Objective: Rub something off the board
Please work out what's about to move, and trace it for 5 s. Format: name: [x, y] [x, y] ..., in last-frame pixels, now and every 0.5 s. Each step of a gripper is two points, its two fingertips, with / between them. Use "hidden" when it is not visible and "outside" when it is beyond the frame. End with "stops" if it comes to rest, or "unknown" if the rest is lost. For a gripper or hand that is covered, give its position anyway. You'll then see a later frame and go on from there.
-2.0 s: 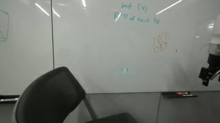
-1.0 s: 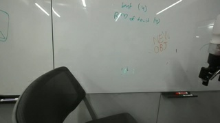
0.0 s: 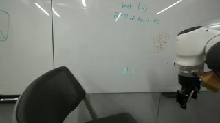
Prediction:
gripper: [193, 98]/[184, 107] [173, 107]/[166, 119] [154, 118]/outside outside outside outside outside outside outside outside [113, 110]/[113, 118]

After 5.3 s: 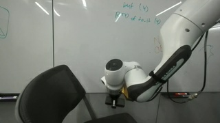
black whiteboard eraser: [115, 102] [119, 87] [124, 80] [126, 75] [126, 73] [129, 74] [132, 75] [136, 76] [136, 75] [133, 72] [128, 71]
gripper: [115, 99]/[114, 107] [119, 83]/[118, 90] [125, 78]/[123, 84] [127, 72]/[125, 78] [127, 71]/[125, 77] [126, 67]/[124, 73] [130, 70]/[128, 76] [137, 73]/[135, 78] [138, 71]/[137, 76] [136, 69]/[134, 74] [129, 66]/[127, 71]

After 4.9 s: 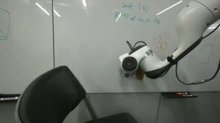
black whiteboard eraser: [128, 70] [128, 74] [129, 77] hidden hidden hidden hidden hidden hidden hidden hidden
gripper: [130, 66]/[128, 72] [130, 66]/[128, 72] [132, 73]/[130, 79] [128, 79]/[127, 85] [127, 76]/[126, 82] [127, 75]/[126, 81] [130, 72]/[130, 78] [135, 70]/[135, 76] [135, 70]/[134, 76] [127, 69]/[126, 75] [124, 70]/[123, 76]

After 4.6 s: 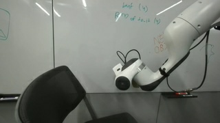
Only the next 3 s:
gripper: [126, 70]/[125, 76] [124, 71]/[123, 76] [135, 76]/[133, 82] [150, 97]/[149, 104] [147, 121]/outside outside outside

